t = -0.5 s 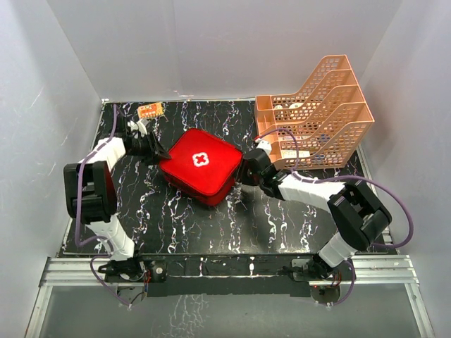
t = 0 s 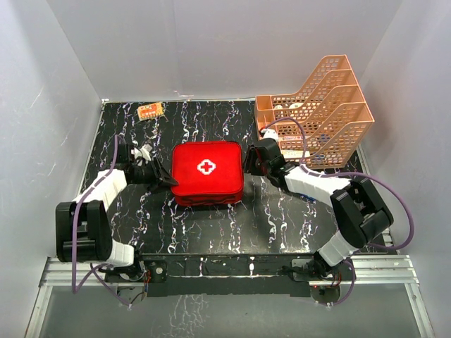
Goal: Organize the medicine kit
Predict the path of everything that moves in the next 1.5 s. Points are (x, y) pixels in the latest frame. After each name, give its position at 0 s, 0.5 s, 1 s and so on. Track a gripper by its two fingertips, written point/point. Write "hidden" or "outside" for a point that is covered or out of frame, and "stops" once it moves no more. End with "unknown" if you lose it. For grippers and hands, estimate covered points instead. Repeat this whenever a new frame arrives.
left gripper: (178, 184)/(172, 187) (160, 166)/(152, 173) (143, 169)/(141, 184) (142, 175)/(140, 194)
right gripper: (245, 168)/(249, 171) (267, 168)/(277, 170) (297, 175)/(313, 181) (311, 181)/(326, 189)

